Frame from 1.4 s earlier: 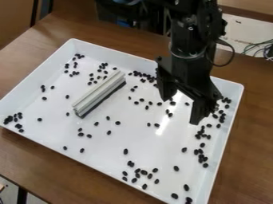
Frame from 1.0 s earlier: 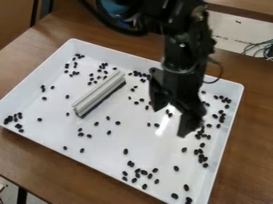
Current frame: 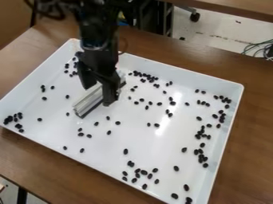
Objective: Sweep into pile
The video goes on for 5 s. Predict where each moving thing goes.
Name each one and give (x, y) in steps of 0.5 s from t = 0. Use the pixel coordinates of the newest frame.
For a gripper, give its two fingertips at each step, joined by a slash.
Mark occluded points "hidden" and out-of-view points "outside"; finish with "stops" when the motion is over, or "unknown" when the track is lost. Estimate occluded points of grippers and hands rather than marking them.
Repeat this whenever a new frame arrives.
silver metal sweeper bar: (99, 94) (99, 94) (99, 94) (101, 90) (121, 93) (167, 108) (214, 125) (213, 126) (214, 125) (179, 115) (132, 105)
black beans: (137, 115) (137, 115) (137, 115) (137, 115) (137, 115) (137, 115) (137, 115) (137, 115) (137, 115) (133, 114) (125, 113)
black robot gripper: (87, 89)/(106, 106) (87, 90)/(105, 106) (86, 92)/(104, 107) (88, 90)/(103, 103) (108, 93)/(120, 105) (153, 108)/(166, 120) (199, 129)/(216, 139) (199, 131)/(218, 138) (200, 131)/(221, 135) (166, 122)/(185, 127) (121, 113)/(138, 117)

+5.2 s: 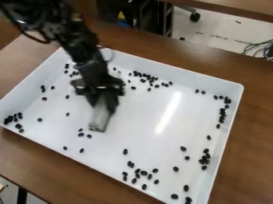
silver metal sweeper bar: (107, 102) (115, 100) (123, 97) (132, 95) (168, 107) (197, 117) (175, 106) (137, 92) (90, 80) (68, 80) (81, 81)
black beans: (119, 112) (116, 112) (112, 111) (109, 110) (108, 110) (108, 110) (108, 110) (108, 109) (107, 109) stops
black robot gripper: (95, 109)/(112, 113) (103, 104)/(118, 110) (111, 100)/(125, 108) (118, 95)/(132, 105) (154, 109)/(168, 119) (183, 121)/(198, 131) (162, 107)/(177, 115) (125, 93)/(141, 100) (78, 84)/(94, 88) (55, 84)/(72, 89) (68, 83)/(84, 90)

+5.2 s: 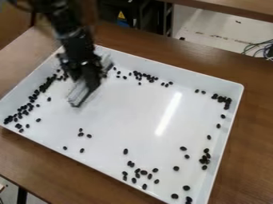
silver metal sweeper bar: (90, 80) (145, 94) (171, 104) (189, 111) (170, 103) (151, 95) (112, 88) (68, 81) (70, 74) (93, 72) (114, 89)
black beans: (105, 109) (105, 109) (105, 109) (105, 109) (104, 109) (103, 109) (98, 108) (92, 107) stops
black robot gripper: (77, 83)/(93, 90) (132, 96)/(147, 105) (157, 107)/(172, 117) (174, 114)/(188, 124) (157, 106)/(170, 115) (140, 97)/(153, 107) (101, 91)/(115, 98) (56, 85)/(72, 91) (58, 77)/(74, 82) (81, 76)/(96, 83) (102, 93)/(116, 101)

